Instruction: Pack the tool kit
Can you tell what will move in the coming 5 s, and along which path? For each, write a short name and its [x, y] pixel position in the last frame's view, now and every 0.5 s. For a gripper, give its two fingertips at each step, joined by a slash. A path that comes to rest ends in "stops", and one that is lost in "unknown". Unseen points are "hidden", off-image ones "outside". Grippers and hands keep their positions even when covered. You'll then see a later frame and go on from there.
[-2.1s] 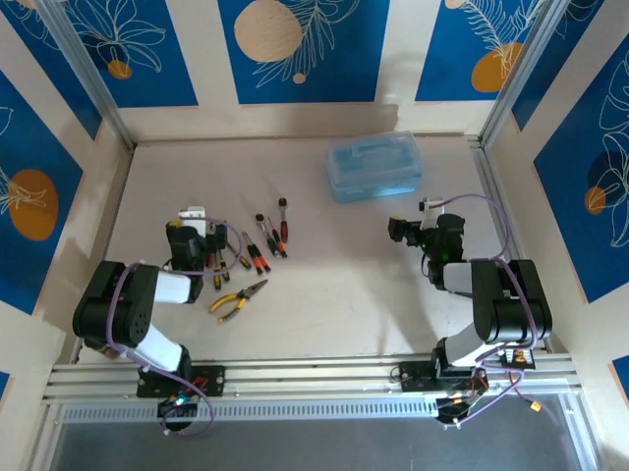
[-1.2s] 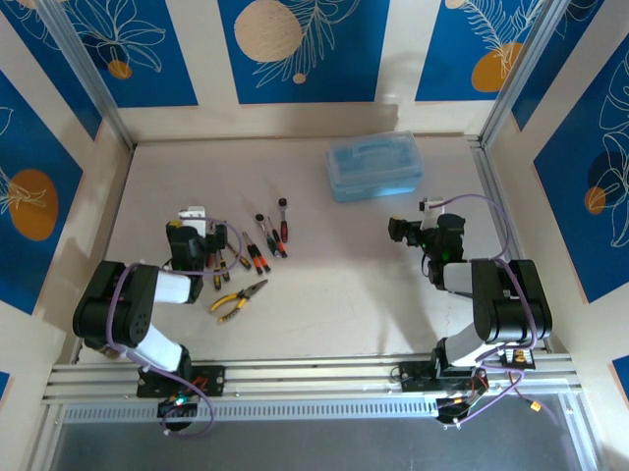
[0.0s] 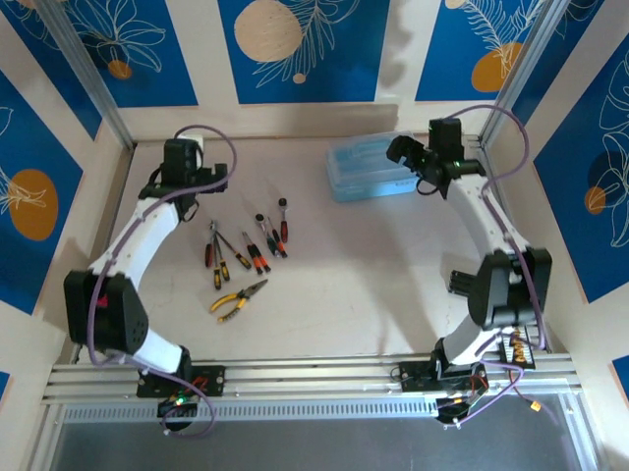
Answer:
robot's left gripper: [181, 172]/[218, 173] [191, 204]/[226, 206] [193, 209]/[228, 211] [193, 212]/[228, 214] [193, 212]/[228, 213] [192, 211]/[227, 213] [193, 211]/[228, 212] [193, 212]/[228, 214] [192, 212]/[227, 213] [206, 207]/[240, 211] [280, 154]/[308, 162]
robot's right gripper: [397, 152]/[427, 167] [380, 170]/[402, 194] [379, 160]/[396, 187] [376, 153]/[391, 182] [383, 163]/[401, 188] [381, 164]/[401, 189] [375, 146]/[389, 175] [377, 150]/[389, 179] [374, 153]/[391, 180] [371, 166]/[395, 187] [389, 189]/[414, 209]

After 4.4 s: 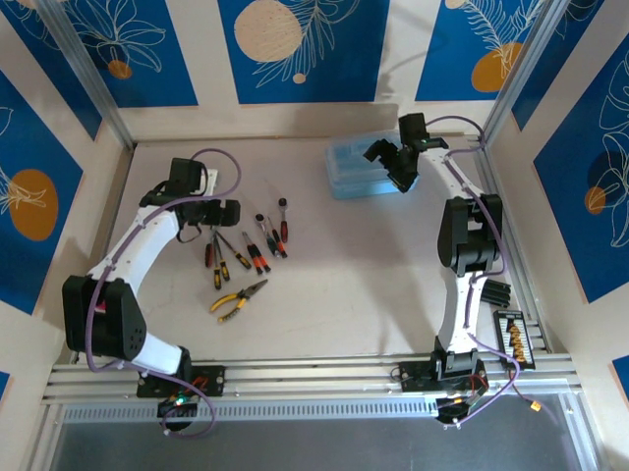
blue toolbox with clear lid: [372, 165] [372, 165] [372, 165] [373, 165] [374, 167] [372, 172] [369, 177] [367, 181] [365, 182] [370, 217] [360, 226]
robot's left gripper: [199, 211]/[233, 214] [269, 159]/[298, 167] [304, 139]/[329, 147] [323, 133]/[345, 140] [331, 152]/[351, 159] [339, 189]/[357, 199] [320, 190]/[342, 201] [291, 204]/[318, 208] [277, 214]/[304, 217] [272, 217]/[299, 221] [272, 223]/[299, 226]
robot's right gripper: [370, 164]/[393, 185] [386, 189]/[411, 209] [397, 181]/[419, 205] [398, 177]/[419, 202] [399, 172]/[418, 197] [402, 166]/[421, 191] [395, 162]/[418, 182] [361, 156]/[389, 161] [361, 168]/[385, 169] [372, 205]/[393, 210] [367, 214]/[383, 224]

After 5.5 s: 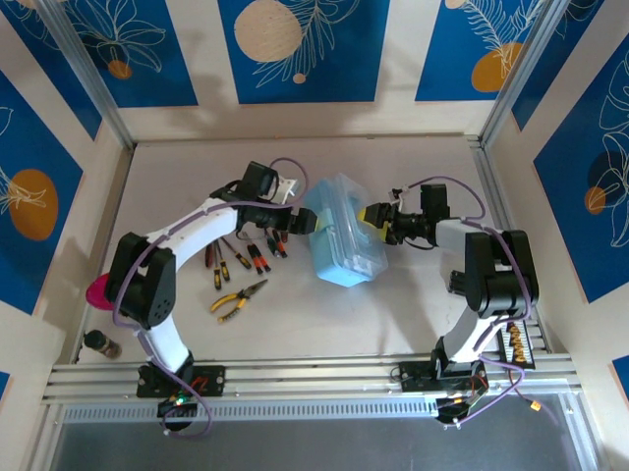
blue toolbox with clear lid: [345, 231] [347, 229] [348, 229] [349, 229] [349, 229] [349, 229] [350, 226] [354, 222] [357, 217] [357, 217] [351, 216]
robot's left gripper: [287, 222]/[314, 227] [295, 220]/[322, 224] [304, 215]/[331, 220] [304, 214]/[331, 219] [308, 210]/[334, 216] [326, 216]/[349, 214] [330, 218]/[353, 210] [342, 211]/[364, 199] [346, 205]/[366, 194] [351, 204]/[364, 198] [337, 207]/[347, 204]
robot's right gripper: [359, 220]/[367, 231] [363, 220]/[370, 231] [365, 221]/[376, 236] [371, 220]/[390, 237] [367, 215]/[389, 223] [362, 215]/[377, 220] [363, 216]/[371, 219] [367, 210]/[372, 212] [370, 205]/[374, 206] [370, 204]/[374, 205] [357, 203]/[362, 203]

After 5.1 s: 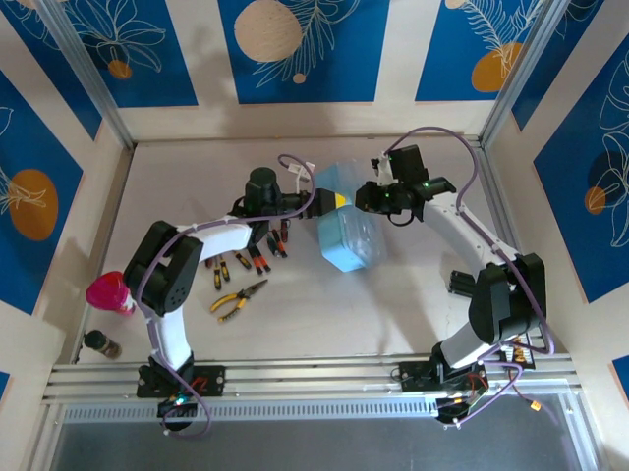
blue toolbox with clear lid: [350, 216] [378, 228] [380, 227] [380, 227] [380, 227] [371, 226] [365, 223] [360, 221] stops
robot's left gripper: [336, 207]/[345, 204] [333, 245]/[345, 236] [317, 228]/[338, 224] [288, 214]/[316, 213] [277, 220]/[305, 218] [293, 214]/[318, 211] [333, 209]/[353, 206] [349, 200]/[368, 194] [363, 184]/[380, 180] [366, 187]/[383, 182] [368, 185]/[386, 180]
robot's right gripper: [357, 202]/[361, 203] [337, 211]/[341, 211] [353, 208]/[384, 209] [382, 212]/[416, 212] [382, 218]/[406, 218] [380, 214]/[399, 218] [369, 212]/[383, 220] [374, 209]/[396, 220] [386, 211]/[420, 211] [372, 231]/[409, 221] [365, 237]/[401, 226]

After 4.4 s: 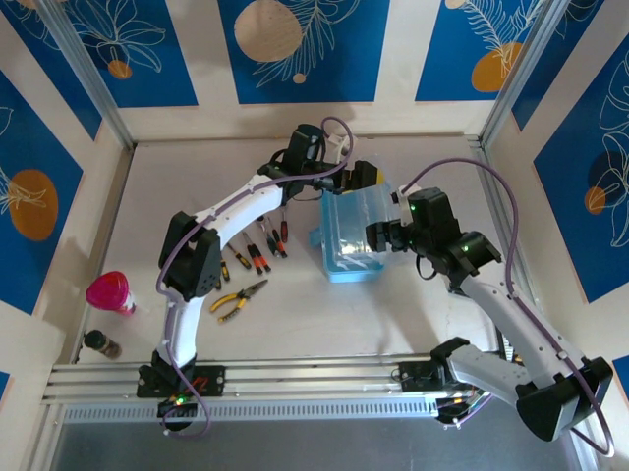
blue toolbox with clear lid: [359, 220] [360, 220] [361, 220] [363, 221] [366, 221] [371, 221] [376, 222] [380, 225] [381, 230] stops
robot's left gripper: [365, 187]/[383, 182] [368, 184]/[386, 179] [347, 178]/[368, 174] [283, 228]/[312, 228] [297, 234]/[325, 235] [298, 239]/[326, 240] [300, 239]/[327, 240] [300, 239]/[327, 240] [298, 230]/[327, 231] [243, 232]/[277, 237] [228, 272]/[257, 283]
robot's right gripper: [375, 230]/[412, 221] [363, 238]/[399, 225] [375, 232]/[406, 224] [381, 228]/[412, 223] [385, 230]/[414, 228] [394, 229]/[423, 230] [413, 229]/[442, 235] [417, 226]/[454, 235] [406, 218]/[443, 223] [351, 227]/[385, 221] [345, 227]/[379, 220]

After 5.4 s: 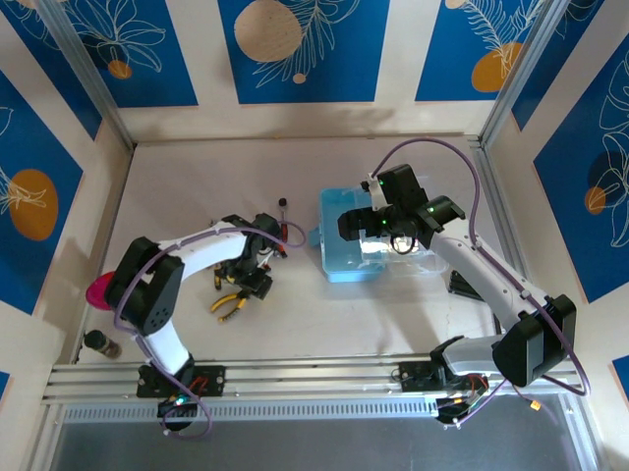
yellow-handled pliers: [237, 300] [237, 300] [241, 306] [246, 304] [269, 278] [301, 243] [328, 215] [332, 214] [334, 213] [338, 217] [341, 223]
robot's left gripper: [232, 282]/[256, 295] [243, 290]/[257, 298] [251, 293]/[254, 295] [253, 293]/[254, 293] [278, 260]/[278, 261] [306, 210]/[307, 210] [328, 197]/[328, 197] [332, 196]/[332, 196] [333, 198]/[334, 198] [298, 188]/[320, 184] [241, 220]/[273, 219]
robot's right gripper: [345, 227]/[379, 220] [346, 228]/[380, 221] [348, 228]/[382, 222] [351, 227]/[385, 221] [355, 223]/[389, 218] [351, 229]/[383, 222] [335, 231]/[357, 224] [338, 222]/[343, 220] [339, 222]/[341, 221] [345, 225]/[346, 225] [346, 231]/[348, 230]

